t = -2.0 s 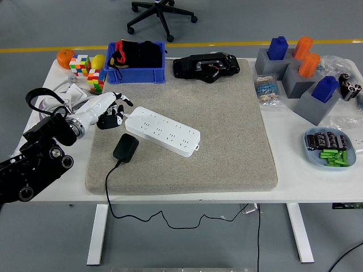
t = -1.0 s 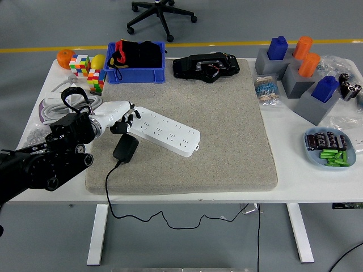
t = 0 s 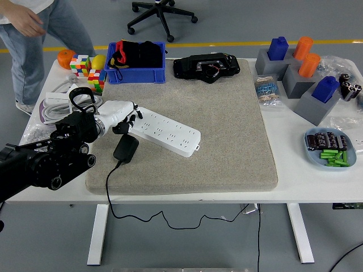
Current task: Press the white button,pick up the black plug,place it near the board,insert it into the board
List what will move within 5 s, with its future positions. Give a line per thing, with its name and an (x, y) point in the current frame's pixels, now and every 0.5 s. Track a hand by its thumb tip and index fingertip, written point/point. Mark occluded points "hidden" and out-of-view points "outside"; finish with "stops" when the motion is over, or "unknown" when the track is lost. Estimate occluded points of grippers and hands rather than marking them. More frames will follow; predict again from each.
black plug: (126, 148) (125, 149) (125, 149) (125, 149) (126, 149) (126, 149) (126, 149) (126, 148) (129, 144) (135, 130) (139, 123)
white and black robot hand: (134, 116)/(142, 118) (132, 115)/(141, 118) (139, 111)/(148, 113) (137, 114)/(145, 109) (129, 135)/(131, 118) (139, 147)/(128, 120) (138, 157)/(126, 126) (134, 159)/(127, 132) (135, 154)/(130, 131) (142, 139)/(136, 116) (147, 132)/(140, 110)
human hand on the left: (43, 23)/(45, 32) (43, 38)/(43, 45) (65, 45)/(60, 49) (96, 29)/(97, 30) (128, 26)/(127, 29) (135, 24)/(133, 27) stops
human hand with watch on the right: outside outside (183, 29)/(191, 35) (164, 87)/(185, 100) (163, 113)/(193, 129) (167, 115)/(193, 129) stops

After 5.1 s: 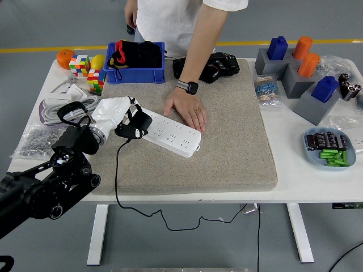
white and black robot hand: (147, 133)/(141, 110) (146, 135)/(140, 114) (145, 137)/(139, 115) (148, 136)/(142, 108) (154, 139)/(146, 100) (159, 145)/(148, 107) (156, 150)/(144, 120) (164, 146)/(155, 118) (157, 110)/(146, 83) (109, 75)/(91, 52) (74, 67)/(53, 49)
human hand on the left: (136, 24)/(134, 28) (136, 24)/(134, 28) (136, 24)/(134, 28) (136, 24)/(134, 28) (136, 24)/(134, 28) (136, 25)/(134, 28) (137, 25)/(134, 29) (136, 25)/(134, 29) (135, 24)/(133, 28) (118, 23)/(115, 26) outside
human hand with watch on the right: (166, 115)/(193, 129) (166, 115)/(193, 129) (166, 116)/(192, 129) (166, 116)/(192, 129) (166, 116)/(192, 129) (166, 116)/(192, 129) (167, 117)/(193, 130) (166, 116)/(192, 129) (166, 116)/(192, 129) (168, 116)/(191, 129) (97, 31)/(103, 39)

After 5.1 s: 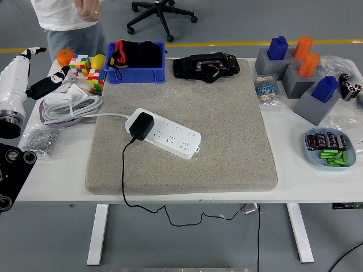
white and black robot hand: (68, 67)/(47, 49) (44, 69)/(20, 54) (31, 73)/(7, 61) (28, 71)/(4, 58) (30, 66)/(5, 53) (33, 66)/(9, 52) (36, 68)/(12, 53) stops

